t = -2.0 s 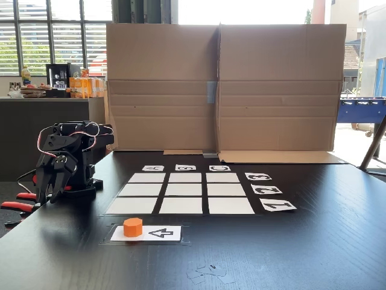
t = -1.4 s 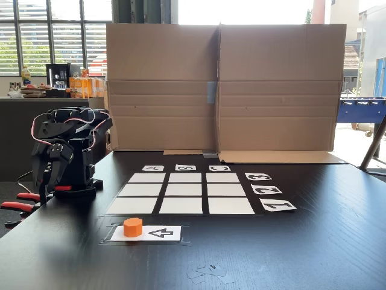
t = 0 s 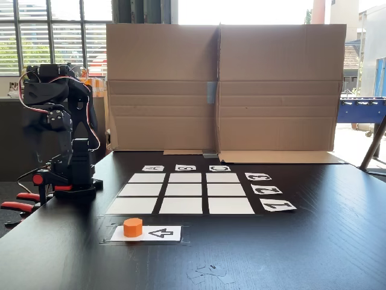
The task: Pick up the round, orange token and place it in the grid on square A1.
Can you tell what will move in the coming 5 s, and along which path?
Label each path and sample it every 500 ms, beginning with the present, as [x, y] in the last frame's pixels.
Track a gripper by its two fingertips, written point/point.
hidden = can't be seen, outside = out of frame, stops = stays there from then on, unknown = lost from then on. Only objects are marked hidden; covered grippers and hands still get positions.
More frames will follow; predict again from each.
orange token: [133, 227] [133, 227] [133, 227] [133, 227] [133, 227] [133, 227] [133, 227] [132, 227] [131, 225] [124, 198] [106, 152]
black robot gripper: [40, 165]/[66, 163] [88, 192]/[119, 186] [106, 211]/[143, 202] [112, 223]/[151, 212] [115, 230]/[153, 218] [116, 233]/[151, 222] [117, 235]/[149, 226] [119, 236]/[146, 230] [121, 233]/[143, 228] [114, 206]/[137, 201] [95, 159]/[120, 155]

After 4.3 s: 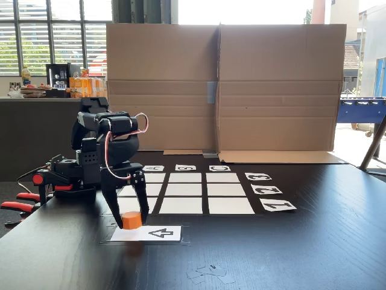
orange token: [131, 221] [113, 164] [95, 134] [98, 158] [112, 179] [122, 191] [126, 196] [128, 199] stops
black robot gripper: [121, 228]/[144, 224] [102, 172]/[127, 167] [84, 139]/[109, 135] [89, 164]/[110, 162] [104, 185]/[122, 182] [114, 198]/[132, 193] [120, 203]/[136, 198] [122, 206]/[139, 199] [122, 206]/[144, 198] [123, 204]/[151, 192] [112, 167]/[145, 157]

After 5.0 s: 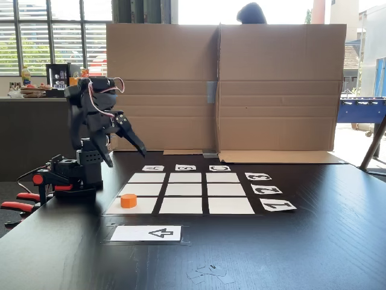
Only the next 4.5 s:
black robot gripper: [112, 167]/[145, 157] [51, 132]/[96, 128] [48, 156]/[79, 153] [45, 180]/[62, 178] [42, 204]/[45, 202] [38, 200]/[41, 200] [35, 197]/[38, 198] stops

